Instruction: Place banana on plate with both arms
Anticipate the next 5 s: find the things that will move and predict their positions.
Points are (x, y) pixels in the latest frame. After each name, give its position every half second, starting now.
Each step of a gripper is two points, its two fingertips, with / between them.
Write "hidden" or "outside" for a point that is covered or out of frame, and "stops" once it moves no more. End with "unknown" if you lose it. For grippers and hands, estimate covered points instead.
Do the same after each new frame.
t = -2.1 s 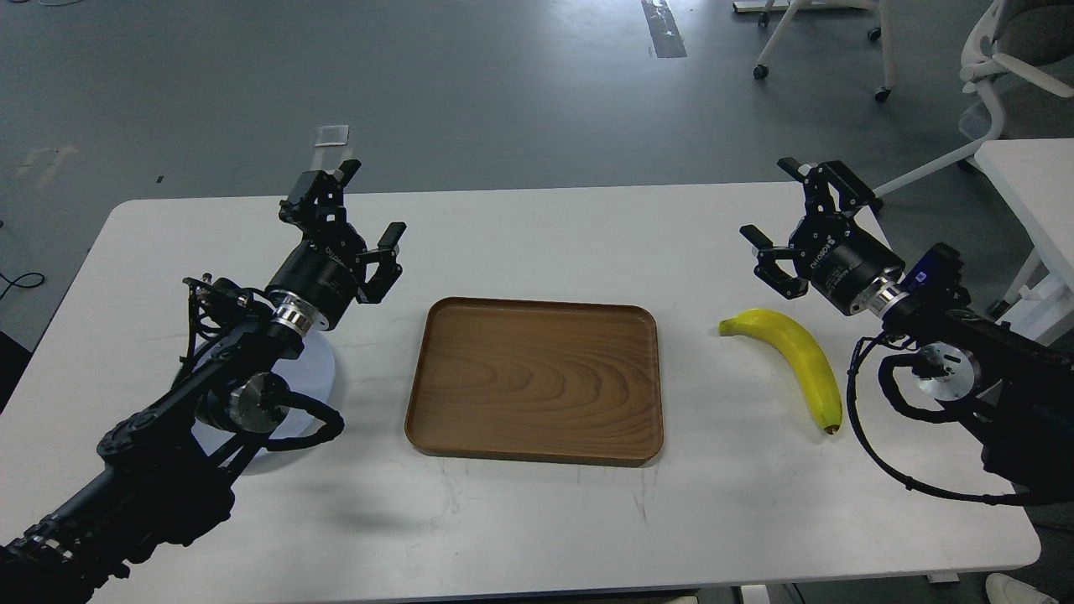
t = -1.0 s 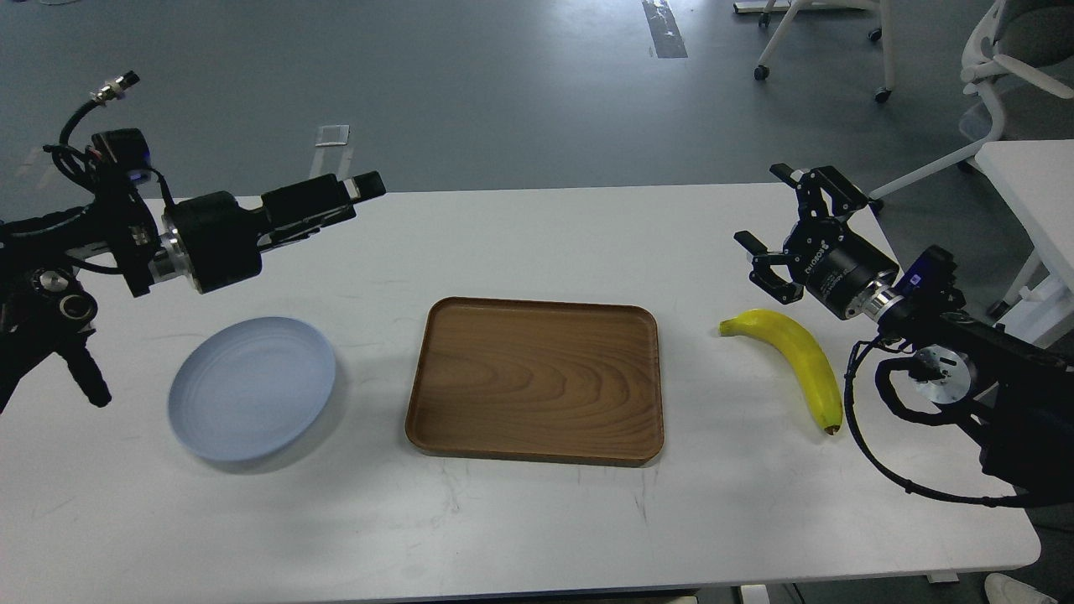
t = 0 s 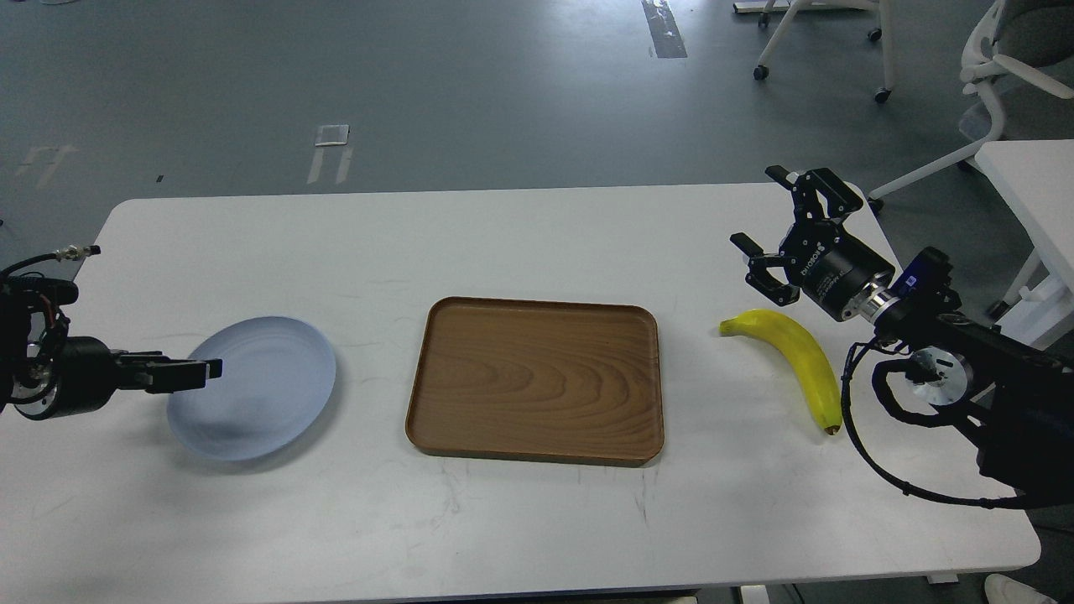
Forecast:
light blue plate: (253, 389) (253, 389) (253, 389) (260, 384) (282, 367) (303, 351) (464, 351) (537, 368) (555, 372) stops
robot's left gripper: (217, 363)/(162, 358) (209, 373)/(155, 371) (205, 384)/(161, 383) (202, 379)/(187, 379) (191, 370)/(191, 370) (234, 325)/(234, 325) (417, 292)/(417, 292) (486, 319)/(486, 319) (492, 328)/(492, 328) (505, 326)/(505, 326) (524, 331)/(477, 320)
robot's right gripper: (775, 170)/(739, 232) (775, 171)/(739, 233) (775, 173)/(740, 235) (774, 177)/(740, 239) (770, 178)/(736, 240) (771, 178)/(736, 240) (797, 128)/(759, 193) (798, 18)/(753, 94) (765, 25)/(730, 102) (771, 33)/(736, 109) (770, 40)/(736, 116)

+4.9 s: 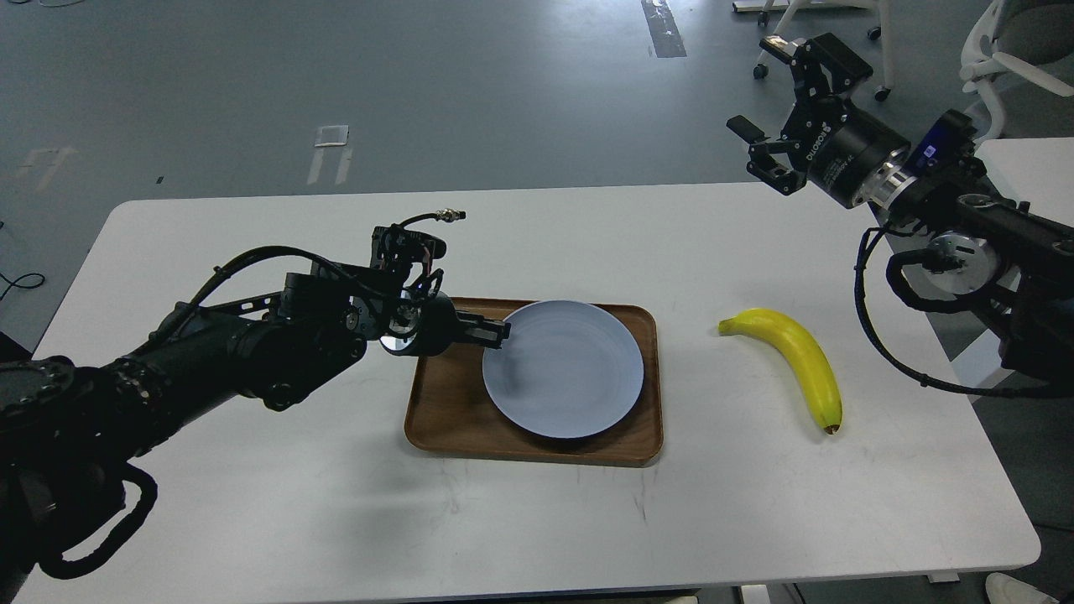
yellow banana: (797, 356) (797, 356) (797, 356) (797, 356) (797, 356) (797, 356) (802, 356) (781, 271) (619, 291) (585, 343) (573, 348)
robot's left gripper: (522, 331)/(479, 322) (514, 198)/(473, 223) (326, 13)/(369, 89) (341, 41)/(385, 115) (346, 45)/(390, 118) (345, 46)/(388, 119) (341, 44)/(385, 117) (341, 39)/(386, 113) stops
robot's right gripper: (770, 40)/(736, 116) (796, 60)/(766, 134) (791, 237)/(828, 264) (795, 311)/(848, 307) (785, 344)/(839, 336) (777, 362)/(808, 356) (798, 359)/(809, 357) (772, 263)/(784, 260) (615, 295)/(627, 290) (582, 346)/(594, 341) (568, 355)/(583, 348)

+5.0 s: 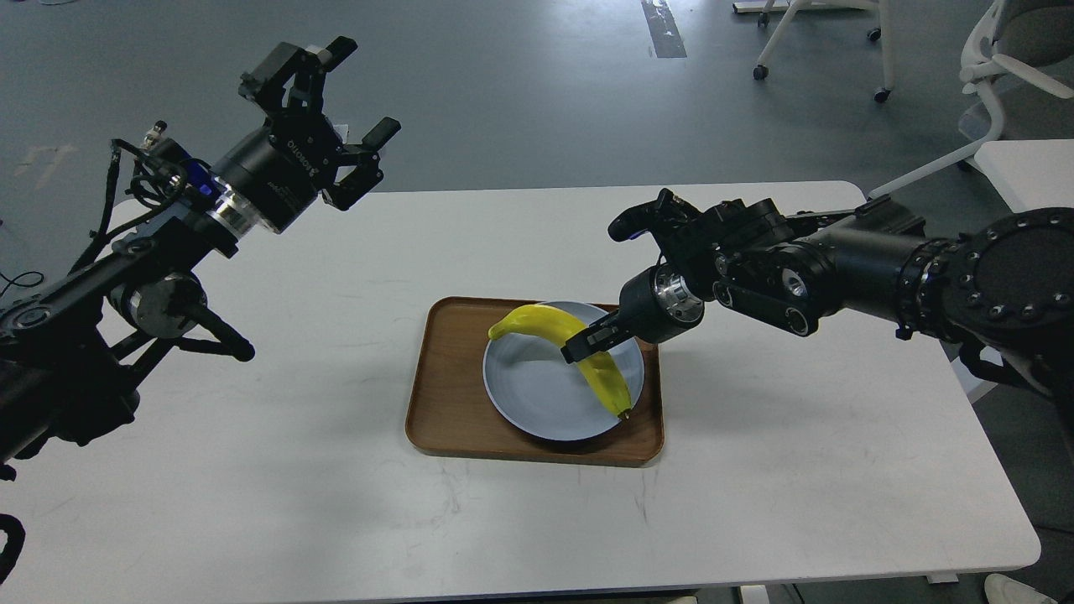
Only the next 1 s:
robot's right gripper: (569, 355)/(584, 348) (561, 356)/(585, 346) (556, 354)/(603, 336)

